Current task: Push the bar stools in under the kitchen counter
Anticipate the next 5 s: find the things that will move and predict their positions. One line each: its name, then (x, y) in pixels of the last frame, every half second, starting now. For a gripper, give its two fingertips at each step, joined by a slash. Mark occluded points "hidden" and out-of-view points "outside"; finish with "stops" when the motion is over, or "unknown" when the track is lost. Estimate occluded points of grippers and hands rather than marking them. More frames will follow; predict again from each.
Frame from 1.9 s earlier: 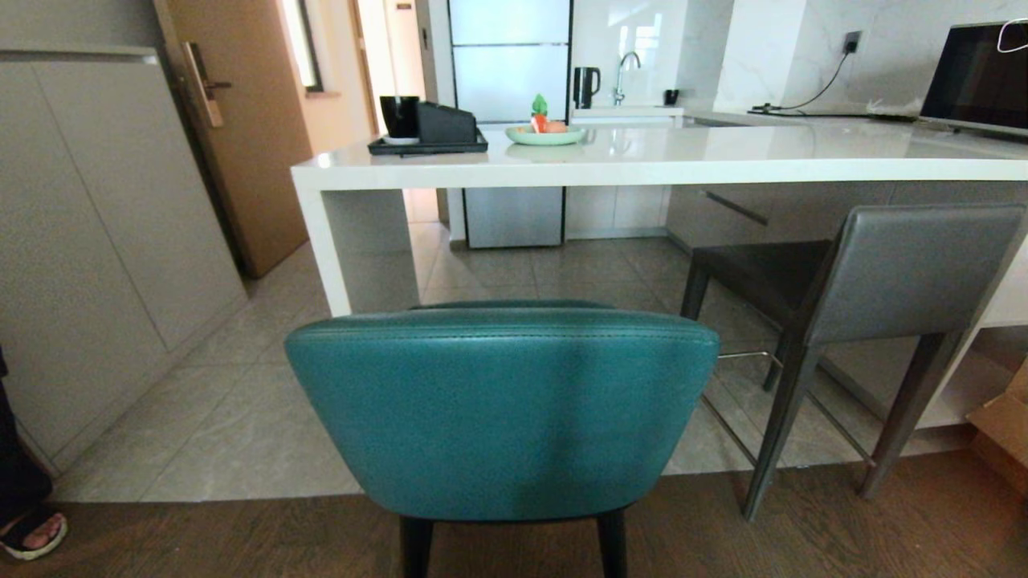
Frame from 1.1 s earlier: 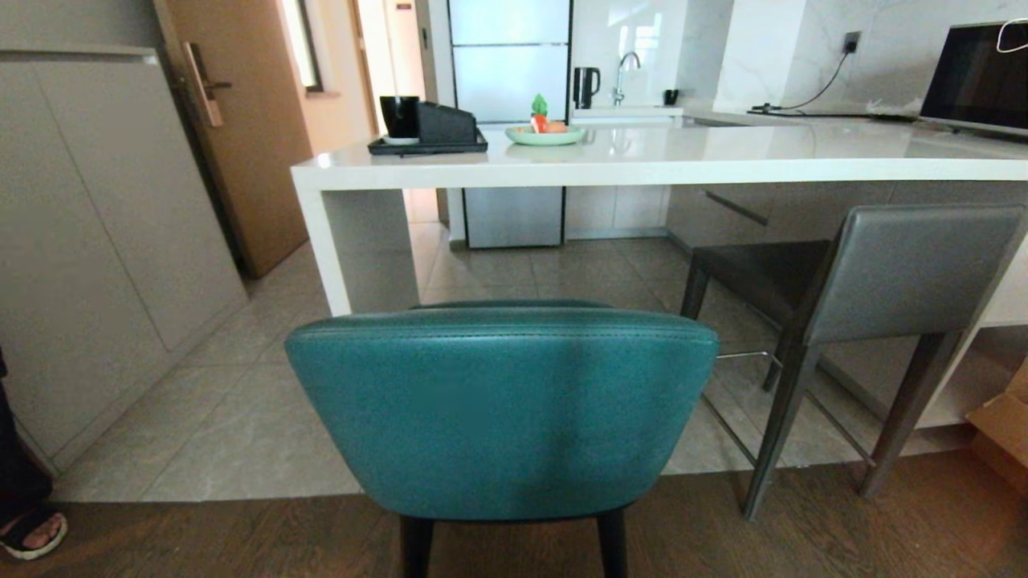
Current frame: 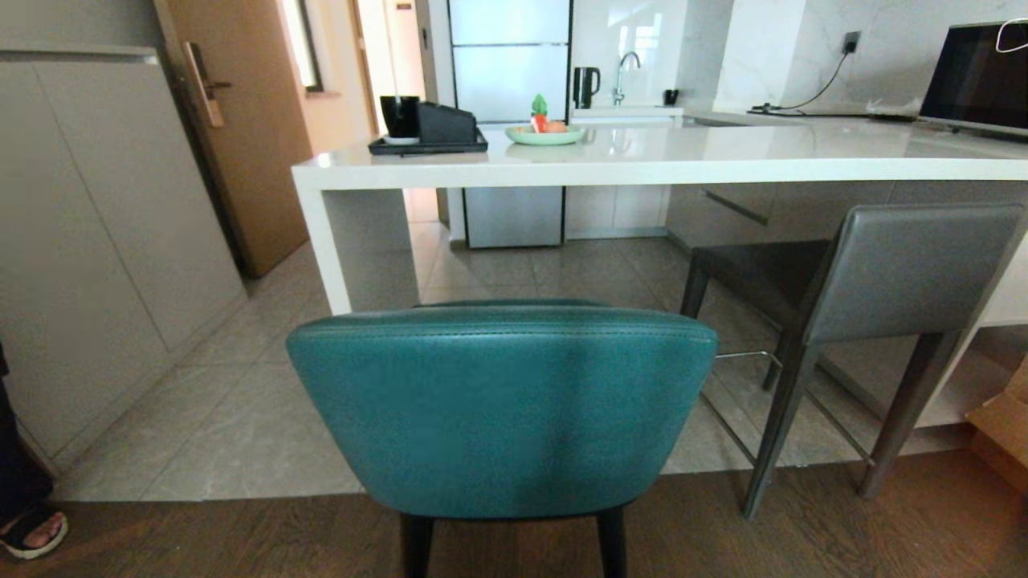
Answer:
grey leather bar stool: (848, 321) (848, 321) (844, 321) (809, 321) (769, 323) (730, 323) (691, 324) (654, 325) (620, 325) (586, 326) (575, 326)

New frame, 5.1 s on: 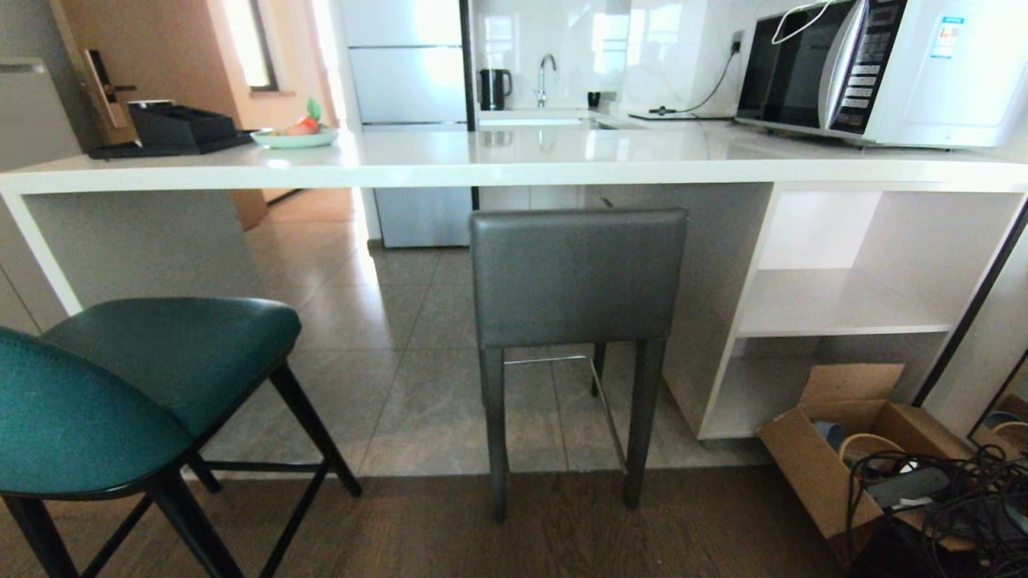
robot's left gripper: outside outside outside outside outside outside outside outside outside (191, 467)/(194, 467) (196, 494)/(199, 494)

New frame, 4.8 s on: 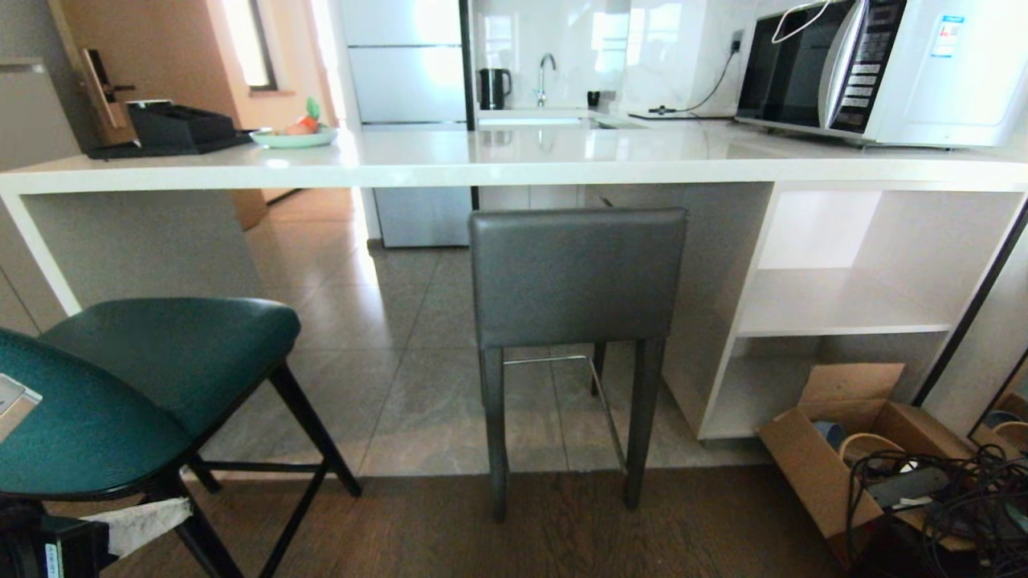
grey leather bar stool: (575, 326) (585, 355) (595, 383) (599, 391) (601, 397) (601, 397) (601, 397) (601, 397) (600, 398) (597, 402) (595, 407)
robot's left gripper: (194, 488)/(197, 488) (197, 501)/(200, 501) (199, 511)/(202, 512) (233, 438)/(236, 438) (336, 344)/(338, 344) (417, 334)/(419, 334) (432, 332)/(434, 332) (448, 327)/(450, 327) (459, 322)/(461, 322) (450, 321)/(452, 321) (457, 326)/(459, 326)
robot's right gripper: outside outside outside (968, 411)/(972, 411) (837, 324)/(840, 324) (767, 312)/(769, 312) (747, 316)/(748, 316) (732, 317)/(733, 316) (718, 318)/(720, 318) (695, 332)/(697, 331) (711, 327)/(713, 327)

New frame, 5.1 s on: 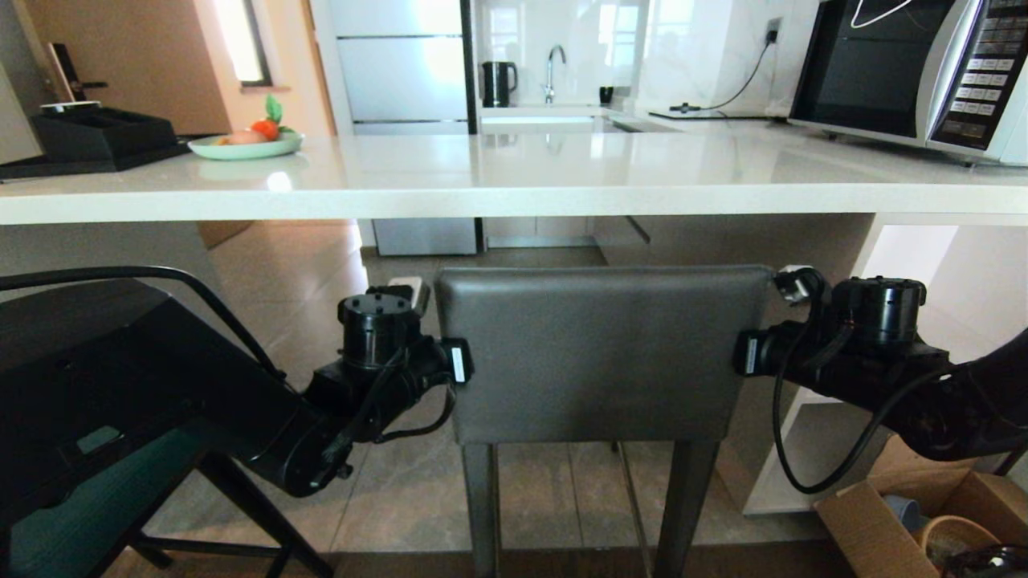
robot's left gripper: (467, 333)/(469, 333) (470, 340)/(472, 341) (461, 340)/(463, 340) (457, 341)/(460, 341) (458, 342)/(460, 343) (460, 347)/(462, 348) (463, 349)/(465, 349) (478, 355)/(480, 355) (485, 358)/(488, 358) (486, 360)/(489, 360) (417, 347)/(419, 347)
robot's right gripper: (715, 328)/(717, 328) (707, 332)/(709, 331) (699, 335)/(701, 334) (698, 337)/(700, 337) (699, 339)/(700, 338) (701, 337)/(703, 337) (702, 338)/(703, 338) (705, 346)/(706, 346) (706, 334)/(708, 333) (704, 331)/(706, 330) (746, 323)/(748, 323)

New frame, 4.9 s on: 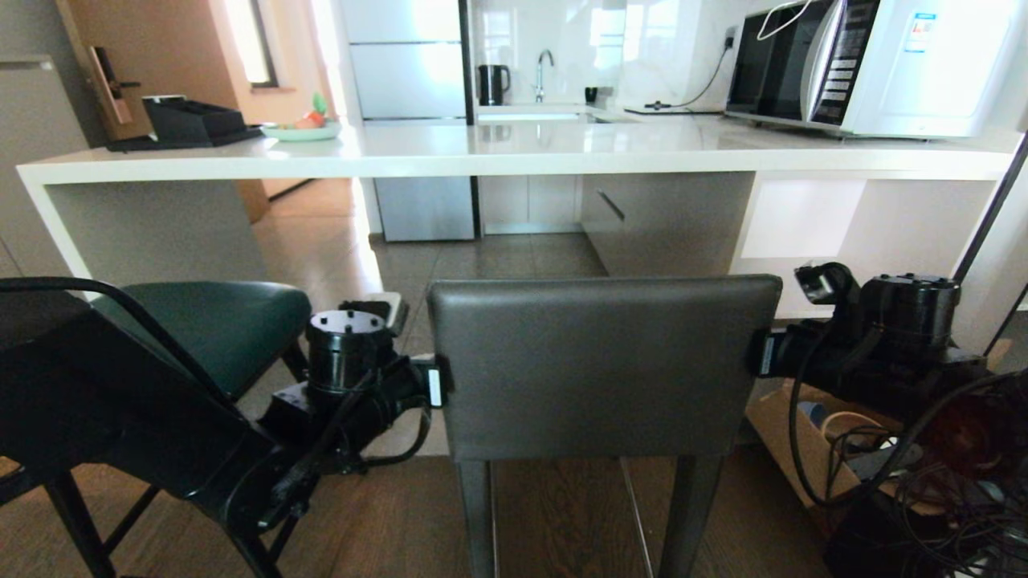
robot's left gripper: (432, 348)/(434, 348) (342, 325)/(344, 325) (236, 330)/(238, 330) (37, 473)/(35, 476) outside outside outside outside stops
robot's right gripper: (736, 323)/(738, 322) (792, 345)/(793, 345) (873, 366)/(876, 367) outside outside outside outside outside outside stops

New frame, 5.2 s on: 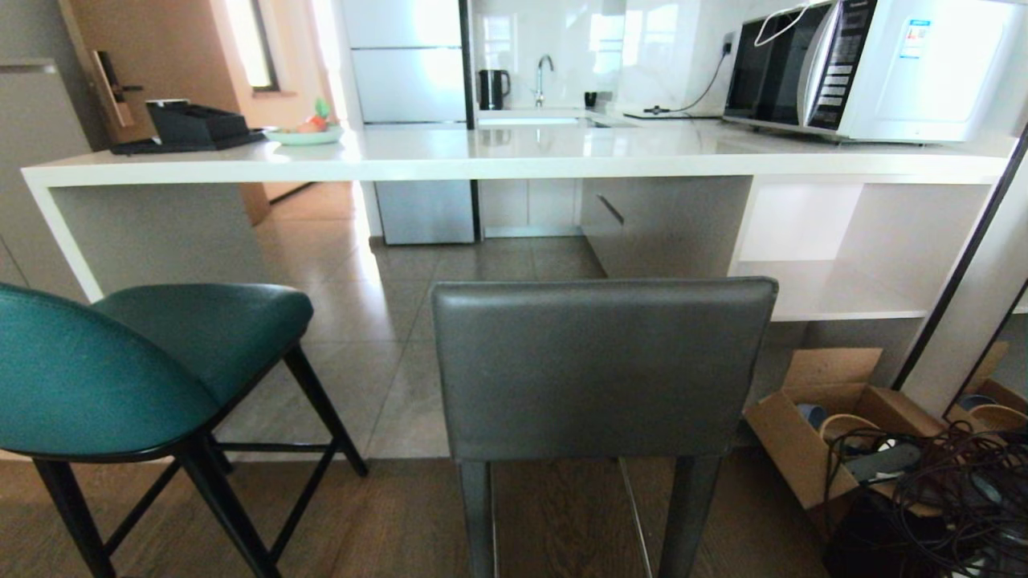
grey leather bar stool: (596, 424) (596, 424) (623, 423) (692, 422) (759, 420) (814, 419) (856, 417) (887, 414) (908, 414) stops

